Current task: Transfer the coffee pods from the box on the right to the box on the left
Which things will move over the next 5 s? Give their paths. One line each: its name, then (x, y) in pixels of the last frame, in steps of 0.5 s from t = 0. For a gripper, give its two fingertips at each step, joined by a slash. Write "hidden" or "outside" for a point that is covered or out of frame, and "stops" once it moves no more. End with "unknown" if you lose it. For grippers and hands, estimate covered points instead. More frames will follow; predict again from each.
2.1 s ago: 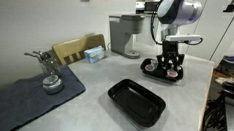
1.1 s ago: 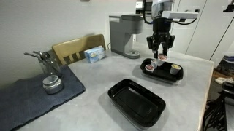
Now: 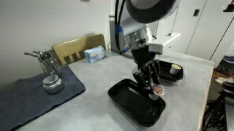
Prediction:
red-lidded coffee pod: (157, 92) (156, 98) (156, 102) stops
gripper: (157, 87)/(151, 94) (156, 93)/(151, 101) (155, 97)/(151, 104) (154, 95)/(148, 106) (151, 89)/(142, 103) (148, 80)/(138, 92) (147, 65)/(137, 75) (151, 57)/(139, 63) (156, 53)/(143, 58) (163, 53)/(149, 58) (166, 59)/(150, 61)

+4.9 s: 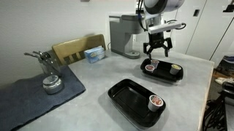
red-lidded coffee pod: (154, 64) (154, 64) (154, 64) (154, 64) (154, 64) (154, 64) (154, 64) (154, 64) (154, 64) (155, 64) (153, 59)
gripper: (166, 57)/(151, 60) (164, 61)/(148, 62) (163, 60)/(148, 61) (165, 61)/(150, 61) (164, 64)/(149, 64) (163, 66)/(148, 66) (162, 65)/(148, 65) (163, 64)/(148, 64) (161, 66)/(150, 66) (160, 67)/(152, 67) (158, 63)/(150, 64)

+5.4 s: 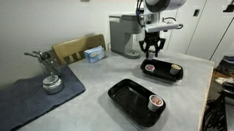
red-lidded coffee pod: (151, 55) (147, 64) (142, 72) (138, 79) (135, 83) (133, 87) (133, 89) stops
gripper: (156, 57)/(148, 58) (149, 59)/(141, 61) (145, 72)/(137, 77) (143, 79)/(136, 85) (139, 83)/(132, 90) (137, 86)/(131, 93) (138, 86)/(131, 94) (139, 82)/(128, 94) (136, 74)/(124, 85) (140, 63)/(127, 71) (147, 57)/(134, 62)

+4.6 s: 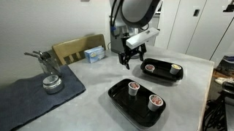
gripper: (141, 62)/(129, 69) (149, 56)/(135, 61) (154, 56)/(139, 60) (159, 60)/(143, 63) (161, 64)/(145, 66) (163, 66)/(147, 68) (163, 67)/(147, 68) (161, 67)/(145, 68) (160, 67)/(144, 68) (160, 68)/(145, 69) (158, 69)/(147, 70)

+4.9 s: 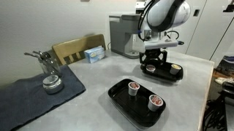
red-lidded coffee pod: (150, 70) (152, 70) (149, 65) (143, 63) (135, 67) (129, 75) (129, 83) (126, 90) (123, 96) (122, 97) (121, 97)
gripper: (159, 69)/(146, 70) (157, 70)/(148, 70) (155, 67)/(146, 67) (148, 58)/(140, 59) (138, 64)/(129, 65) (132, 72)/(123, 74) (132, 79)/(123, 84) (128, 87)/(120, 92) (125, 92)/(117, 98) (124, 92)/(116, 98) (125, 88)/(113, 97)

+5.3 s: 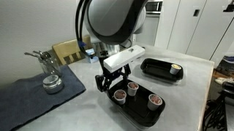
gripper: (126, 85)/(110, 96) (126, 73)/(111, 82) (134, 59)/(119, 65) (149, 56)/(133, 59) (162, 57)/(146, 59) (171, 61)/(154, 62) (175, 65)/(159, 65) (180, 67)/(163, 66) (182, 68)/(165, 67) (182, 69)/(166, 67) (179, 71)/(167, 69)

